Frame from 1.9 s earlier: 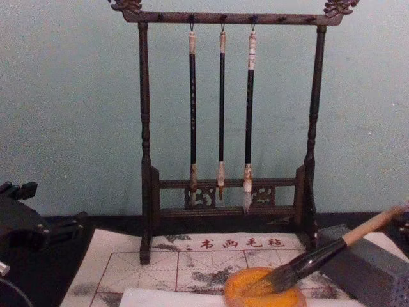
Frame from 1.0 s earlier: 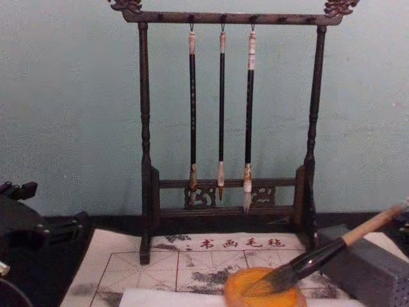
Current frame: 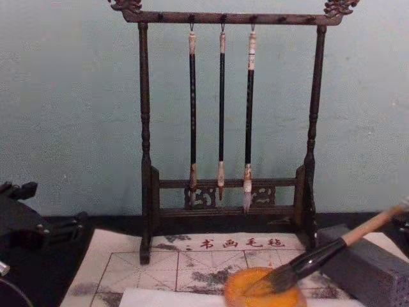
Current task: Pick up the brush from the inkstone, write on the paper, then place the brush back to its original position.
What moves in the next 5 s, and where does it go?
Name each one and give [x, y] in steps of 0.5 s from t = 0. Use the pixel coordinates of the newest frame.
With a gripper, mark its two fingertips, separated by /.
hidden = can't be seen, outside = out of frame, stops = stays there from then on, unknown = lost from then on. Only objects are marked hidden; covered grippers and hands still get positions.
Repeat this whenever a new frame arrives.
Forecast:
right gripper: [396, 221]/[408, 214] [400, 215]/[408, 212] [404, 210]/[408, 209] [405, 204]/[408, 206] [389, 199]/[408, 203] [380, 190]/[408, 195] [379, 186]/[408, 191] [378, 189]/[408, 194] [377, 190]/[408, 195] [378, 193]/[407, 197] [380, 199]/[402, 202]

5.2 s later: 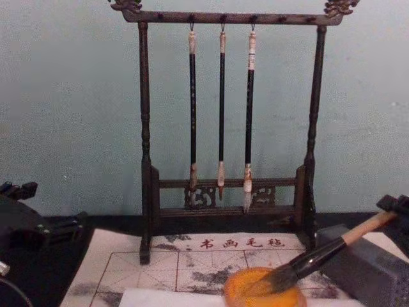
large calligraphy brush with wooden handle: [332, 247] [332, 246] [336, 240] [343, 226] [346, 209] [350, 193] [348, 193] [348, 192] [336, 187] [308, 198] [274, 219]
right gripper: [381, 202]/[400, 204] [385, 205]/[389, 209] [389, 201]/[393, 205] [396, 185]/[400, 188] [398, 161]/[402, 164] [400, 138]/[404, 141] [398, 136]/[402, 139] [398, 136]/[402, 138] [386, 128]/[390, 130] [356, 132]/[359, 134] [319, 144]/[322, 147]

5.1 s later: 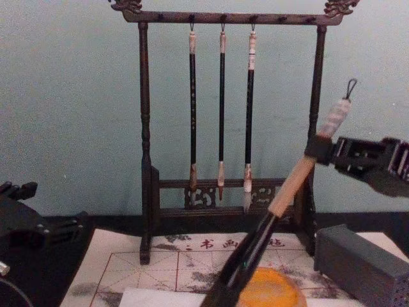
large calligraphy brush with wooden handle: [268, 223] [261, 256] [256, 285] [253, 293] [254, 304] [259, 306] [274, 299] [292, 291] [302, 276] [308, 257] [313, 241]
right gripper: [311, 146]/[314, 149] [301, 175]/[303, 177] [291, 199]/[294, 202] [287, 209]/[289, 211] [286, 219]/[288, 222] [292, 222]/[295, 224] [306, 217]/[308, 220] [323, 211]/[326, 213] [336, 199]/[339, 201] [347, 182]/[350, 185] [355, 169]/[358, 171]

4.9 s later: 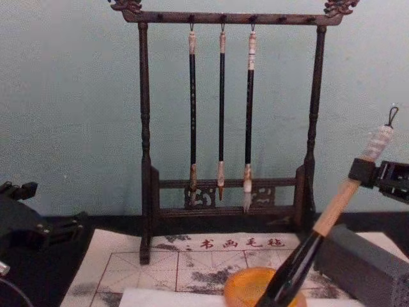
large calligraphy brush with wooden handle: [313, 242] [315, 238] [329, 221] [345, 220] [336, 224] [330, 234] [330, 243] [333, 248] [333, 251] stops
right gripper: [355, 169]/[358, 171] [359, 167]/[362, 169] [378, 161]/[382, 164] [398, 168]/[402, 171] [390, 176]/[394, 179] [383, 187]/[386, 191] [382, 198]/[386, 201] [386, 206]/[390, 209] [388, 211]/[392, 215] [387, 212]/[391, 215] [385, 208]/[399, 213]

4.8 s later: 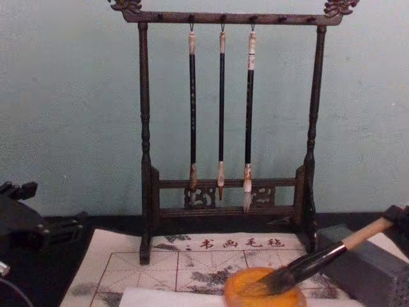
right gripper: [387, 212]/[392, 215] [381, 203]/[408, 210] [378, 196]/[408, 203] outside outside outside outside outside outside outside outside

